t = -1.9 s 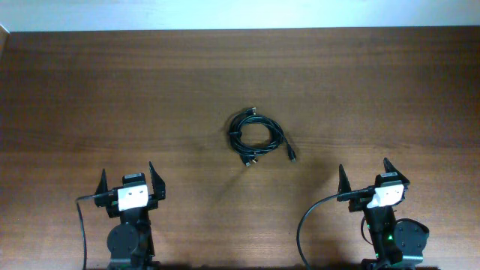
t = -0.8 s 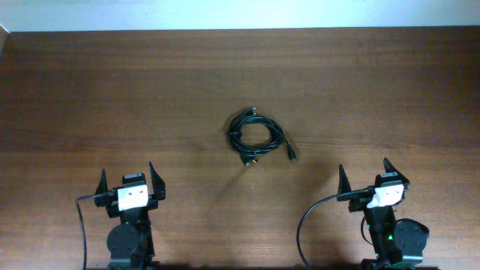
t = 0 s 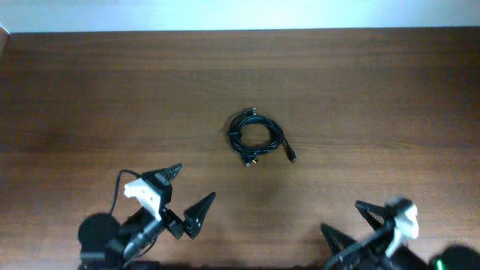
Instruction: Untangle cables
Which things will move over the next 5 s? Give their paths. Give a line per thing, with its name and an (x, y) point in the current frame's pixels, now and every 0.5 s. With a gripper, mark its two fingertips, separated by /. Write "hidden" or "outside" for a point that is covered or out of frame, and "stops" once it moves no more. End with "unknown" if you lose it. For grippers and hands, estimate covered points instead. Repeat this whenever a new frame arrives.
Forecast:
black cable with silver plug: (259, 137) (259, 137) (259, 137) (259, 137) (259, 135) (262, 132) (255, 124) (253, 126) (289, 143) (269, 167) (258, 166)
black cable: (255, 135) (255, 135) (255, 135) (255, 135) (256, 134) (259, 131) (252, 122) (248, 124) (207, 125) (221, 116) (235, 148)
black cable: (254, 137) (254, 137) (254, 137) (254, 137) (255, 136) (259, 133) (252, 125) (248, 127) (210, 132) (215, 124) (244, 164)
robot's left gripper: (182, 165)/(213, 191) (188, 139)/(220, 157) (186, 127)/(214, 139) (213, 118)/(231, 134) (230, 129)/(237, 140) (249, 103)/(249, 103) (245, 109)/(245, 109) (244, 111)/(244, 111) (172, 95)/(172, 95) (196, 86)/(203, 91) (185, 99)/(202, 105)
robot's right gripper: (323, 221)/(354, 201) (297, 178)/(322, 169) (268, 178)/(287, 161) (257, 134)/(281, 114) (271, 153)/(297, 133) (278, 157)/(292, 146) (254, 144)/(269, 132) (251, 129)/(251, 129) (343, 122)/(343, 122) (318, 135)/(330, 131) (255, 166)/(276, 149)

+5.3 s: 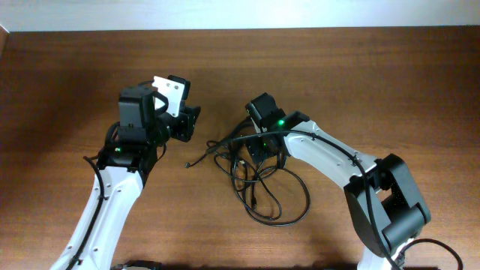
black cable with silver plug: (251, 165) (255, 163) (273, 137) (289, 119) (293, 124) (315, 138) (322, 149) (309, 153) (319, 153) (333, 146) (341, 141)
black cable: (244, 167) (245, 165) (255, 159) (263, 154) (262, 149) (243, 132) (233, 127) (236, 132) (238, 133) (245, 133) (251, 132)
black cable: (262, 187) (264, 188) (268, 190) (271, 191) (271, 191) (263, 183) (257, 178) stops
robot's left gripper: (185, 105)/(199, 109) (185, 105)/(199, 109) (190, 109)/(200, 113) (253, 164)/(260, 185) (252, 184)/(252, 184) (223, 159)/(223, 161) (235, 147)/(241, 157) (245, 125)/(251, 132) (244, 125)/(252, 133) (260, 135)/(269, 150) (300, 164)/(298, 180)
robot's right gripper: (254, 152)/(276, 143) (272, 153)/(273, 152) (261, 63)/(261, 63) (304, 52)/(304, 52) (306, 58)/(306, 58) (466, 66)/(467, 66) (351, 92)/(386, 109) (349, 123)/(361, 144) (357, 143)/(357, 143) (351, 51)/(351, 51) (348, 71)/(348, 71)

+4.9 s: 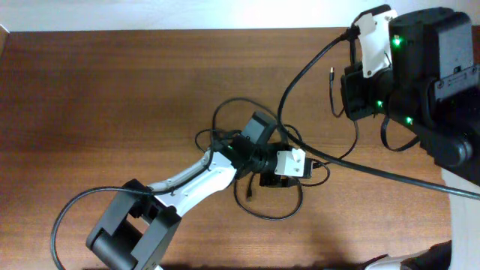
black cable with silver plug: (341, 140) (341, 143) (373, 159) (441, 170) (469, 174) stops
black cable: (251, 133) (251, 131) (248, 133) (249, 135) (254, 135) (256, 135) (253, 134) (248, 118) (307, 96) (415, 123) (409, 131)
black cable: (257, 178) (257, 178) (257, 178) (257, 178) (257, 178) (257, 178) (257, 178) (257, 178) (257, 178) (302, 174) (304, 175)
robot's left gripper: (303, 165)/(300, 184) (293, 147)/(294, 165) (261, 138)/(261, 138) (259, 145)/(260, 145) (245, 83)/(263, 121) (125, 83)/(175, 87) (129, 88)/(176, 92) (136, 92)/(182, 98) (139, 92)/(185, 98) (141, 94)/(186, 101) (146, 94)/(190, 101)
robot's right gripper: (348, 71)/(348, 71) (345, 71)/(345, 71) (365, 65)/(366, 65) outside (362, 76)/(400, 81) (268, 129)/(299, 110) (278, 145)/(294, 118) (287, 99)/(287, 99) (407, 84)/(407, 84) outside (433, 124)/(454, 154)

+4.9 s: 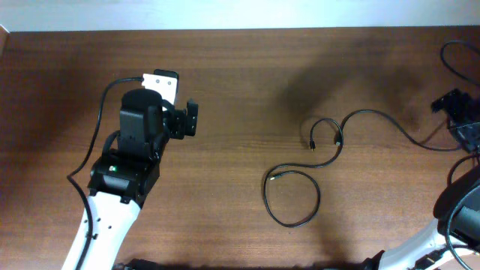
black cable: (409, 131) (409, 130) (448, 120) (464, 146) (462, 150) stops
black cable: (304, 175) (304, 175) (305, 175) (305, 175) (305, 175) (300, 173) (294, 170) (294, 169) (296, 168) (305, 164) (328, 121)
robot's left gripper: (146, 94)/(190, 101) (149, 94)/(192, 102) (149, 94)/(192, 102) (151, 94)/(194, 102) (162, 97)/(201, 110) (162, 96)/(201, 109) (166, 96)/(204, 110) stops
robot's right gripper: (435, 115)/(457, 145) (439, 147)/(439, 147) outside outside (294, 163)/(311, 138) (292, 203)/(287, 176) (276, 179)/(273, 148) (282, 172)/(282, 146) (294, 163)/(296, 143) (299, 155)/(299, 155) (353, 95)/(353, 95)

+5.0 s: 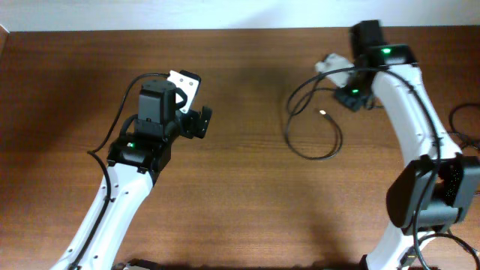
black cable: (328, 121) (459, 124) (457, 133) stops
robot's left gripper: (167, 95)/(205, 109) (171, 94)/(209, 109) (173, 93)/(210, 109) (131, 99)/(182, 113) (87, 128)/(148, 133) (87, 129)/(148, 133) (87, 129)/(148, 133) (173, 136)/(211, 148) (153, 145)/(193, 157) (138, 165)/(178, 167) (138, 165)/(178, 167)
robot's right gripper: (353, 95)/(353, 95) outside (406, 94)/(428, 105) (403, 190)/(475, 162) outside (369, 174)/(409, 182) (349, 177)/(386, 179) (330, 182)/(366, 177) (330, 182)/(366, 177) (330, 182)/(366, 177) (339, 179)/(376, 178)

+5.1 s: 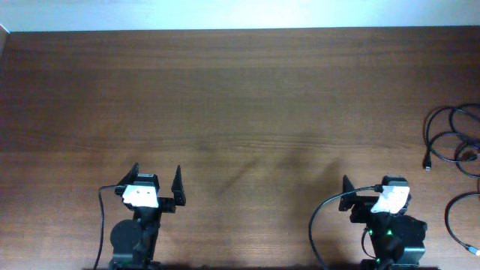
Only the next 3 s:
robot's right gripper: (347, 177)/(385, 179) (348, 177)/(386, 179) (348, 177)/(386, 179) (348, 177)/(386, 179) (341, 179)/(379, 178) (343, 161)/(383, 156) (339, 165)/(377, 162)

